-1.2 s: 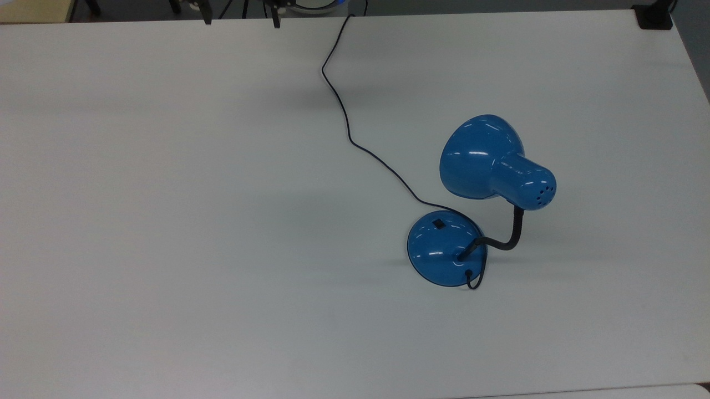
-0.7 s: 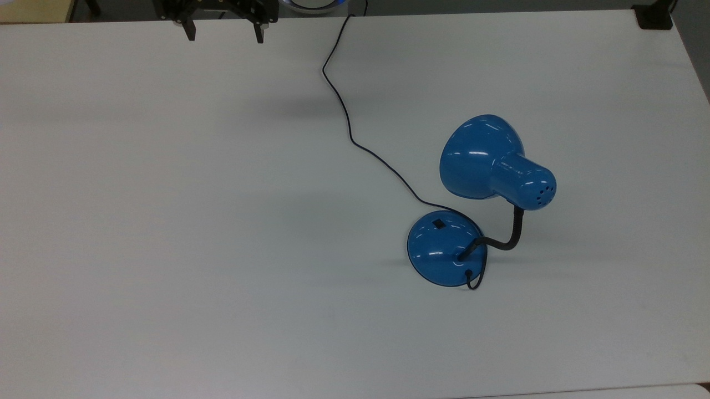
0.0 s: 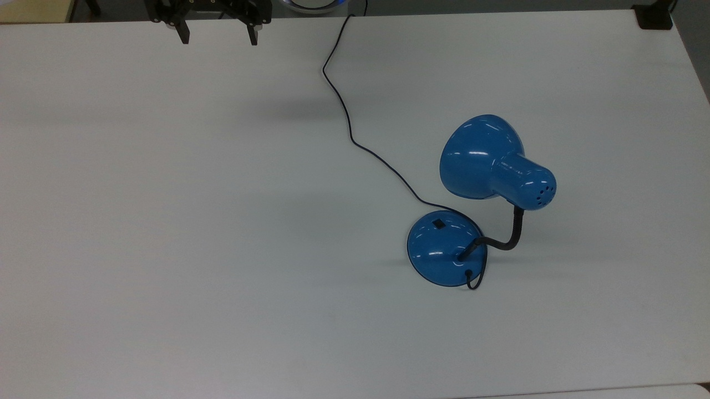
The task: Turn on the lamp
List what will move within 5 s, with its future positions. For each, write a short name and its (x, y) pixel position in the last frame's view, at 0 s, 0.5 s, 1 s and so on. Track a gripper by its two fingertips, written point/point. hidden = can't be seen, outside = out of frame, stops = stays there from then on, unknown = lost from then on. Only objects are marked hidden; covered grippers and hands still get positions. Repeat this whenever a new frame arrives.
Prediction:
gripper: (191, 41)/(253, 42) (289, 94)/(300, 91) (371, 151)/(371, 151) (406, 202)/(406, 202) (426, 215)/(426, 215) (434, 235)/(435, 235) (443, 235)/(443, 235) (445, 231)/(445, 231) (445, 229)/(445, 229) (453, 227)/(453, 227) (453, 227)/(454, 227)

